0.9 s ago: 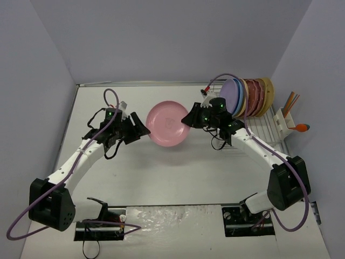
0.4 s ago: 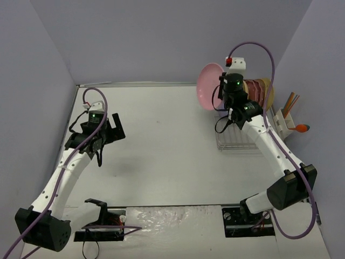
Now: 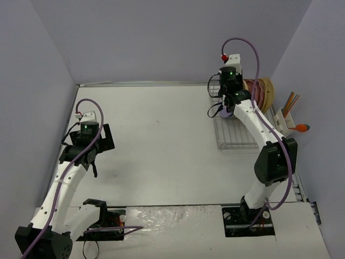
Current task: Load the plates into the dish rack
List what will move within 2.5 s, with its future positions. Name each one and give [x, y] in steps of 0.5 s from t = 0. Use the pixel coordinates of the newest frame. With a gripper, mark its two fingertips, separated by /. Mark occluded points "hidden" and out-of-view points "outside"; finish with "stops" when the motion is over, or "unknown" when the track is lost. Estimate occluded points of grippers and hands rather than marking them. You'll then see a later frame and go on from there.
pink plate: [228, 89] [222, 94] [222, 97] stops
robot's left gripper: [86, 148]/[108, 142] [84, 146]/[106, 141] [84, 146]/[106, 140] [82, 146]/[105, 141] [68, 144]/[93, 137] [67, 151]/[93, 144]
robot's right gripper: [238, 85]/[241, 85] [233, 90]/[235, 89] [225, 96]/[234, 95] [236, 88]/[262, 89] [259, 121]/[286, 127] [264, 131]/[292, 136]

